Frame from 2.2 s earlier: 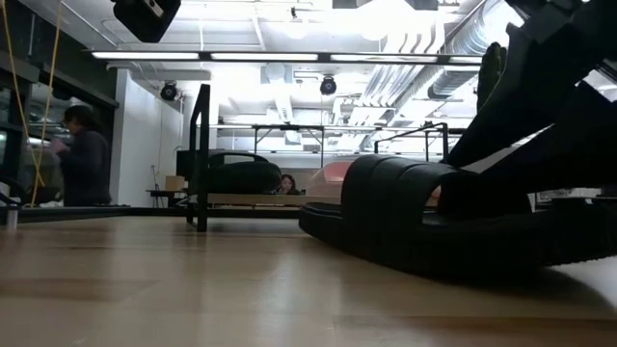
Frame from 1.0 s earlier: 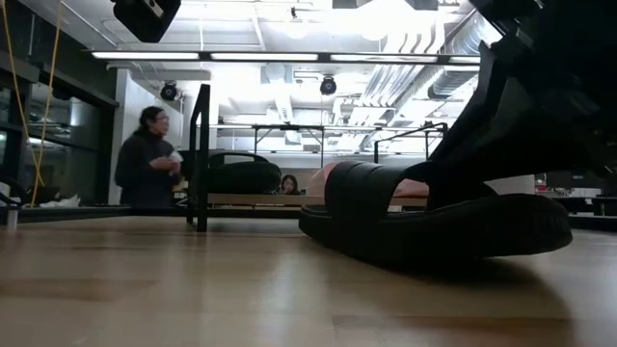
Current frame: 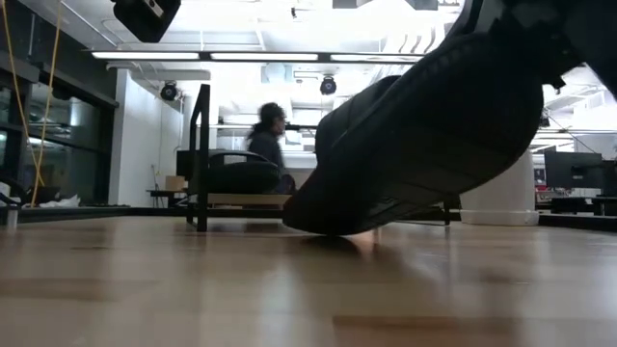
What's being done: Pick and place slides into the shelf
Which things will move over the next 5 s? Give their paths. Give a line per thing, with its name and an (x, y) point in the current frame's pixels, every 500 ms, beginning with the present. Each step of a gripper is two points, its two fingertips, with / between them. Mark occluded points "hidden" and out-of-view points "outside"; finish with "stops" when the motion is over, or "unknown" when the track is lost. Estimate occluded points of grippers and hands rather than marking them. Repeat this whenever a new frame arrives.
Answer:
black slide sandal: (410, 141) (405, 104) (392, 93) (380, 83) (376, 66) (383, 44) (389, 27) (396, 11) (377, 22) (351, 40) (323, 58)
robot's right gripper: (413, 95)/(413, 95) (410, 61)/(410, 61) (402, 29)/(402, 29) (381, 52)/(381, 52) (380, 30)/(380, 30) (391, 9)/(391, 9) outside outside outside outside (329, 26)/(329, 26)

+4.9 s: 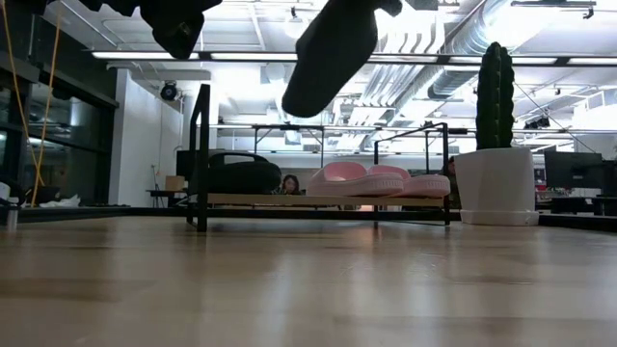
black slide sandal: (331, 54) (314, 67) (304, 66) (305, 69) (297, 81) (296, 95) (304, 108) (311, 121) (307, 137) (302, 148) (303, 156)
robot's right gripper: (336, 22)/(336, 22) (321, 37)/(321, 37) (314, 37)/(314, 37) (314, 37)/(314, 37) (306, 54)/(306, 54) (304, 68)/(304, 68) (323, 77)/(323, 77) (328, 87)/(328, 87) (314, 103)/(314, 103) (305, 121)/(305, 121) (305, 126)/(305, 126)

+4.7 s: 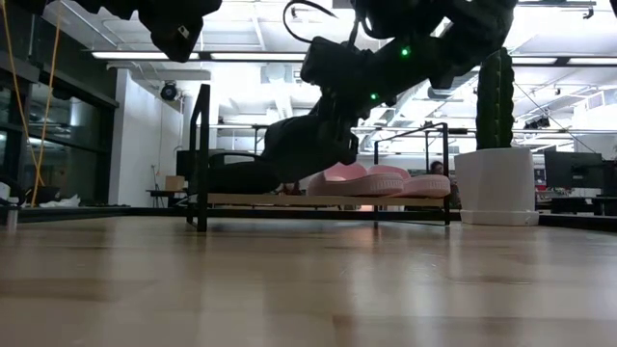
black slide sandal: (301, 151) (305, 159) (304, 175) stops
robot's right gripper: (305, 121)/(305, 121) (306, 128)/(306, 128) (303, 160)/(303, 160) (303, 163)/(303, 163) (305, 161)/(305, 161) (306, 160)/(306, 160) (304, 163)/(305, 160) (304, 165)/(306, 157) (301, 161)/(303, 149) (301, 161)/(305, 145) (298, 141)/(303, 125)

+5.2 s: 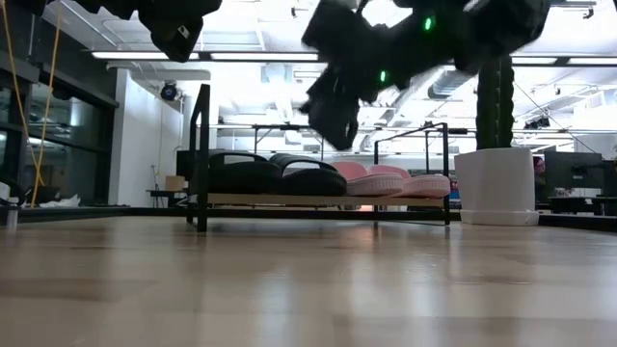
robot's left gripper: (218, 2)/outside outside outside outside (233, 19)/(229, 9) (230, 30)/(225, 20) (213, 33)/(207, 21) (203, 23)/(192, 10) (201, 34)/(190, 21) (199, 40)/(188, 28) (171, 31)/(159, 18)
robot's right gripper: (300, 112)/(306, 98) (309, 37)/(318, 32) outside outside outside outside outside outside outside stops

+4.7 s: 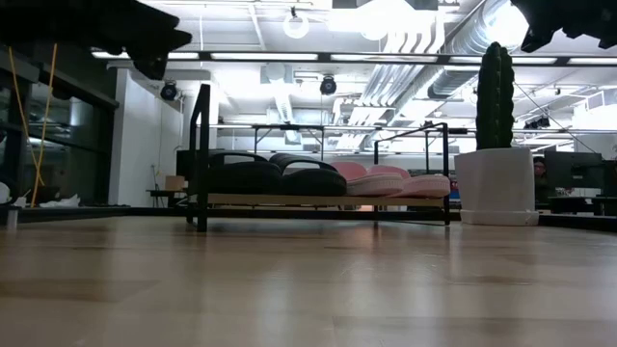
robot's left gripper: (189, 38)/(179, 26) (162, 26)/(149, 11) (158, 42)/(145, 29) (158, 45)/(146, 32) (159, 51)/(147, 38) (160, 51)/(148, 38) (162, 75)/(152, 66) (162, 101)/(153, 94) stops
robot's right gripper: outside outside outside outside/(500, 7) (515, 0)/(500, 12) (508, 17)/(494, 26) (504, 52)/(490, 59) (500, 68)/(487, 74) stops

